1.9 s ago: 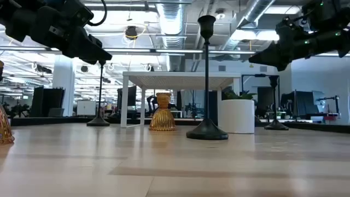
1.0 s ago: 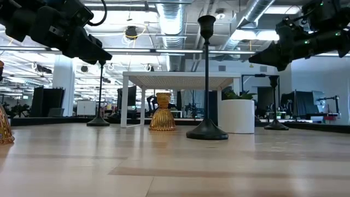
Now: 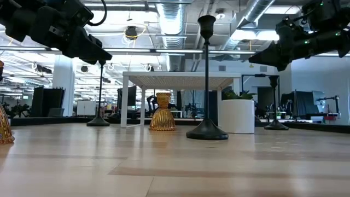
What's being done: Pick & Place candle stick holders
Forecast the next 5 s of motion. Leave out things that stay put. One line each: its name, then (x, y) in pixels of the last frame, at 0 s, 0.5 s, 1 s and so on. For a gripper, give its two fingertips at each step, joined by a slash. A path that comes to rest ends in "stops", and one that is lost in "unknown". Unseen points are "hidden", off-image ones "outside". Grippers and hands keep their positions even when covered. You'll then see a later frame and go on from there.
robot's left gripper: (110, 57)/(109, 57) (110, 57)/(109, 57) (110, 57)/(109, 57) (110, 57)/(110, 57) (111, 56)/(110, 55) (111, 55)/(111, 55) (111, 54)/(111, 54) (112, 52)/(112, 51) (109, 45)/(108, 45) (107, 55)/(107, 55) (100, 68)/(100, 68)
robot's right gripper: (248, 60)/(248, 60) (248, 60)/(248, 60) (248, 60)/(248, 60) (248, 60)/(248, 60) (248, 60)/(248, 60) (248, 60)/(248, 60) (248, 60)/(248, 60) (248, 60)/(248, 60) (258, 62)/(258, 62) (267, 43)/(267, 43) (267, 43)/(267, 43)

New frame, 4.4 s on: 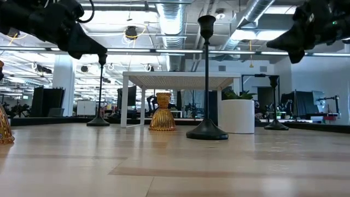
robot's left gripper: (107, 53)/(107, 53) (100, 69)/(100, 69) (91, 64)/(91, 64) (90, 62)/(91, 62) (86, 71)/(93, 74) (92, 83)/(101, 85) (93, 83)/(102, 83) (97, 89)/(108, 90) (97, 94)/(108, 95) (101, 93)/(105, 94) (106, 93)/(107, 93)

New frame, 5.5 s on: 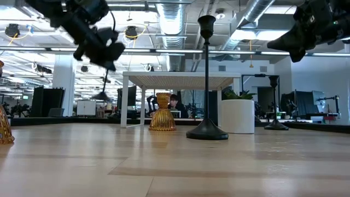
tall black candlestick holder: (107, 66) (129, 31) (140, 37) (152, 43) (159, 50) stops
robot's left gripper: (115, 70)/(115, 70) (135, 34)/(136, 34) (158, 43)/(158, 43) (161, 49)/(161, 49) (165, 57)/(165, 57) (165, 58)/(166, 57) (164, 58)/(166, 57) (163, 58)/(167, 57) (161, 59)/(169, 56) (161, 59)/(170, 55) (159, 50)/(168, 46)

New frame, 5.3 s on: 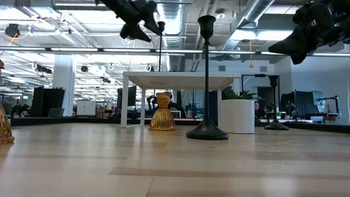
robot's left gripper: (151, 41)/(160, 35) (143, 21)/(146, 10) (138, 38)/(135, 25) (138, 47)/(136, 33) (139, 46)/(137, 33) (135, 41)/(130, 31) (107, 47)/(103, 43) (105, 38)/(101, 34) (107, 40)/(104, 36) (110, 41)/(107, 38) (110, 41)/(107, 38)
robot's right gripper: (268, 51)/(268, 51) (268, 49)/(268, 49) (266, 44)/(266, 44) (265, 39)/(265, 39) (272, 26)/(272, 26) (269, 11)/(269, 11) (258, 24)/(258, 24) (248, 39)/(248, 39) (245, 36)/(245, 36) (221, 50)/(214, 59) (204, 59)/(197, 70)

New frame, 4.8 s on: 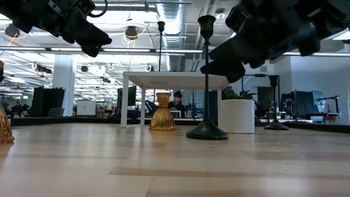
tall black candlestick holder: (207, 78) (209, 73) (202, 45) (195, 18) (185, 30) (185, 50) (185, 54) stops
robot's right gripper: (209, 57)/(201, 70) (201, 62)/(200, 64) (195, 28)/(195, 29) outside (182, 25)/(182, 25) (181, 48)/(181, 48) (181, 49)/(181, 49) (179, 54)/(179, 54) (179, 54)/(179, 55) (180, 58)/(183, 63) (187, 48)/(189, 55)

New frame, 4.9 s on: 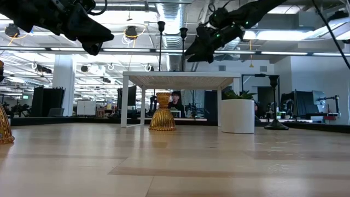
robot's right gripper: (184, 54)/(187, 60) (210, 34)/(212, 40) (241, 34)/(242, 35) (262, 55)/(262, 55) (288, 75)/(288, 75) (288, 93)/(288, 93) (286, 99)/(286, 99) (285, 102)/(285, 102) (279, 96)/(279, 96) (276, 100)/(285, 99) (263, 105)/(276, 104)

